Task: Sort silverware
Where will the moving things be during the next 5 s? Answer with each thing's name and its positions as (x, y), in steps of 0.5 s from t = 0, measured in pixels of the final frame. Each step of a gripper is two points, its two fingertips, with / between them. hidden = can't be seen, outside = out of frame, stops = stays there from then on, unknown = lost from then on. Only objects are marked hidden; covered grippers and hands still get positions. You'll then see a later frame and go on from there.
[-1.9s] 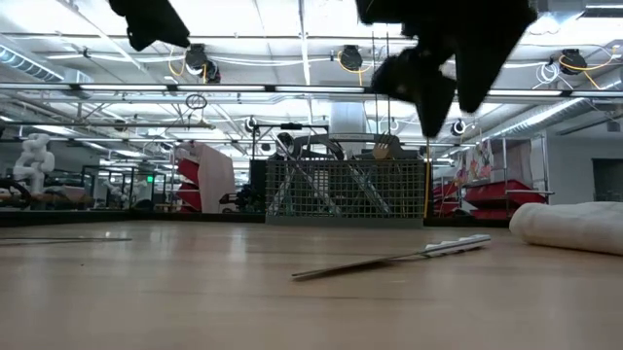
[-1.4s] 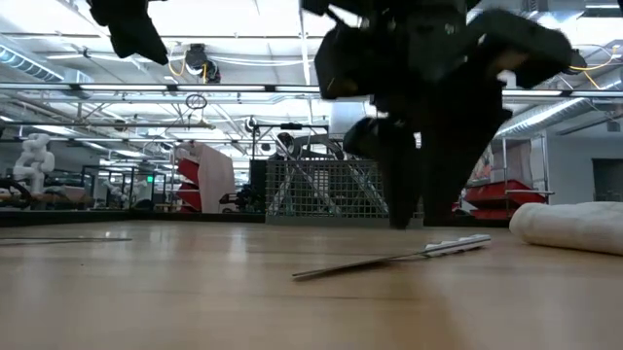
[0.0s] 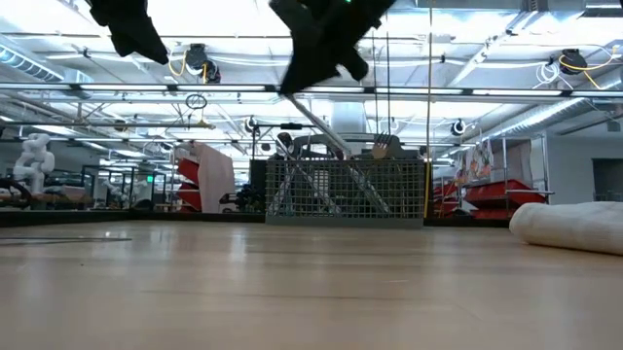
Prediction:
white-handled table knife: (308, 114) (302, 111) (297, 108) (300, 137) (306, 175) stops
robot's left gripper: (166, 63)/(164, 56) (167, 63)/(165, 56) (168, 65)/(167, 59) (162, 71)/(162, 65) (160, 71)/(160, 65) (94, 102)/(94, 92) outside outside outside outside (106, 145)/(103, 146)
robot's right gripper: (281, 97)/(281, 97) (284, 59)/(284, 59) (294, 89)/(294, 89) (295, 132)/(295, 132) (298, 131)/(306, 133) (343, 32)/(353, 37) outside outside outside outside (443, 12)/(449, 18)

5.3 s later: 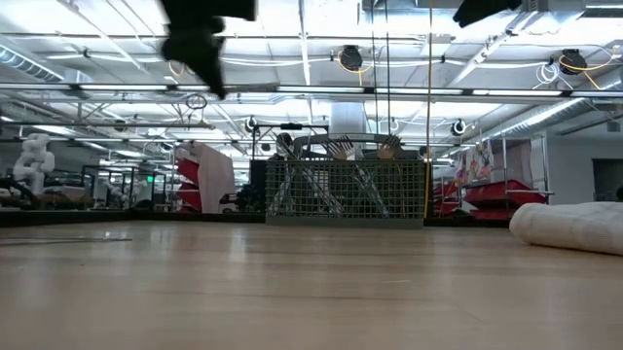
white-handled spoon: (226, 89) (238, 56) (253, 74) (268, 91) (280, 110) (277, 138) (261, 166) (236, 195) (224, 209) (222, 214) (220, 219)
robot's left gripper: (219, 98)/(219, 99) (242, 59)/(241, 60) (257, 80)/(256, 81) (297, 71)/(296, 72) (278, 102)/(277, 102) (268, 136)/(267, 137) (270, 141)/(267, 143) (270, 138)/(265, 141) (250, 124)/(249, 129) (224, 159)/(228, 159) (214, 202)/(217, 202)
robot's right gripper: (450, 21)/(455, 26) (457, 28)/(461, 33) (459, 30)/(464, 35) (466, 37)/(471, 42) (466, 36)/(471, 41) (460, 31)/(465, 37) (458, 29)/(463, 35) (456, 31)/(461, 37) (447, 40)/(452, 46) stops

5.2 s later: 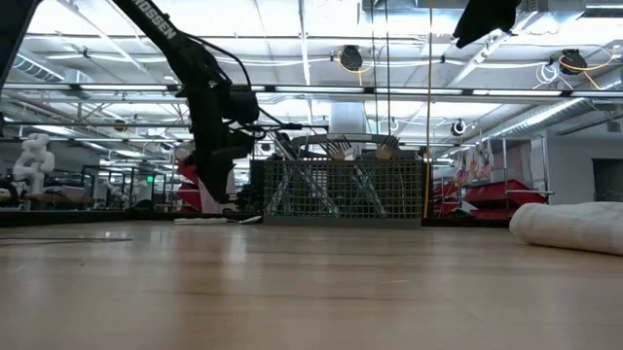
white-handled spoon: (219, 221) (220, 221) (221, 221) (214, 221) (205, 203) (225, 156) (262, 98) (260, 130) (265, 136) (270, 141) (276, 160)
robot's left gripper: (217, 200)/(219, 200) (214, 195)/(215, 195) (213, 217)/(215, 217) (215, 227)/(216, 227) (200, 204)/(200, 204) (204, 164)/(205, 164) (265, 91)/(265, 90) (264, 120)/(265, 120) (278, 124)/(279, 124) (278, 131)/(283, 129) (280, 131)/(287, 128)

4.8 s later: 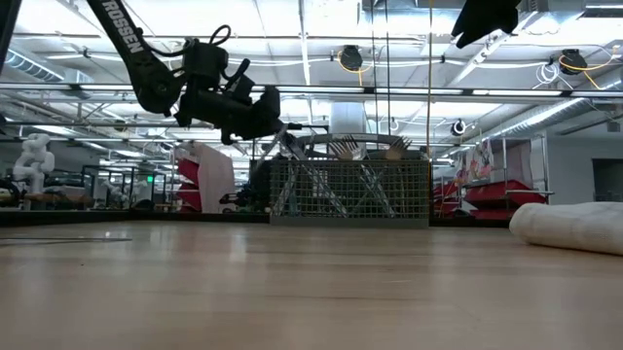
white-handled spoon: (273, 144) (280, 183) (288, 223) (288, 223) (288, 223) (284, 223) (274, 223) (274, 223) (273, 223) (266, 227) (267, 229)
robot's left gripper: (281, 131)/(287, 128) (271, 117)/(276, 114) (237, 184)/(239, 187) (257, 198)/(258, 201) (269, 207)/(269, 212) (256, 227)/(256, 233) (232, 206)/(232, 206) (243, 168)/(243, 168) (255, 201)/(256, 201) (250, 221)/(250, 221) (267, 158)/(267, 158)
robot's right gripper: (448, 36)/(453, 47) (451, 39)/(456, 49) (445, 34)/(450, 44) (450, 38)/(455, 48) (450, 38)/(454, 48) (451, 39)/(456, 49) (451, 39)/(456, 49) (452, 39)/(458, 50) (452, 39)/(458, 50) (452, 38)/(458, 50) (404, 56)/(411, 71)

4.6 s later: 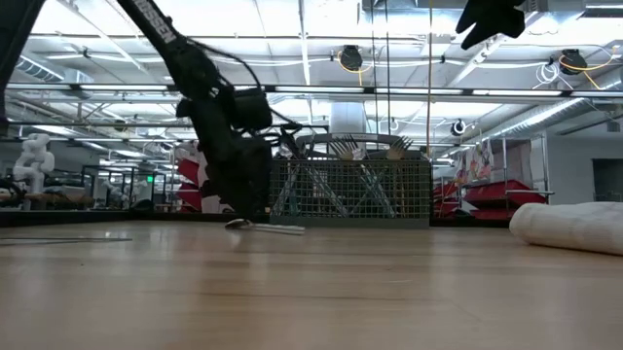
white-handled spoon: (265, 227) (268, 229) (268, 229) (268, 229) (272, 229) (266, 160) (254, 80) (267, 77) (293, 106) (297, 120) (296, 128)
robot's left gripper: (246, 218)/(246, 218) (257, 130)/(257, 130) (180, 58)/(180, 58) (150, 55)/(150, 54) (150, 55)/(150, 55) (147, 56)/(147, 56) (140, 52)/(140, 52) (129, 41)/(129, 40) stops
robot's right gripper: (452, 35)/(458, 48) (365, 66)/(374, 82) (248, 185)/(269, 195) (236, 202)/(262, 203) (248, 228)/(269, 228) (238, 204)/(238, 204) (248, 18)/(248, 18) (255, 57)/(255, 57) (301, 88)/(301, 88) (297, 102)/(297, 102) (294, 97)/(294, 97)

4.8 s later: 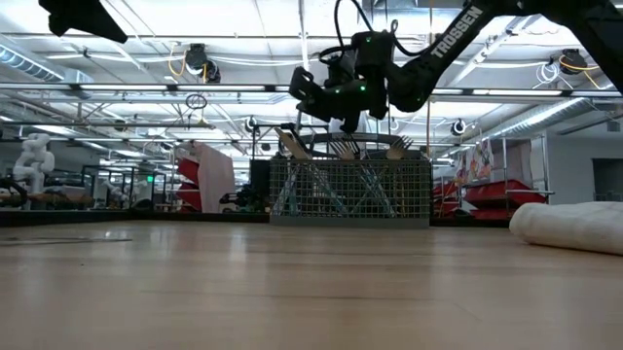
white-handled spoon: (298, 122) (293, 136) (289, 149) (290, 168) (290, 175) stops
white-handled table knife: (44, 239) (44, 239) (44, 239) (44, 239) (44, 239) (44, 239) (44, 239) (44, 239) (44, 239) (44, 239) (55, 220)
robot's left gripper: (127, 44)/(127, 43) (127, 44)/(127, 43) (127, 44)/(127, 44) (126, 45)/(127, 44) (126, 43)/(126, 43) (96, 39)/(96, 38) (161, 67)/(161, 67) (80, 148)/(80, 148) outside outside outside
robot's right gripper: (299, 106)/(299, 106) (290, 103)/(290, 103) (282, 118)/(284, 119) (278, 113)/(287, 119) (287, 70)/(297, 77) (316, 26)/(324, 33) (342, 32)/(347, 37) (390, 0)/(393, 7) outside/(403, 6) stops

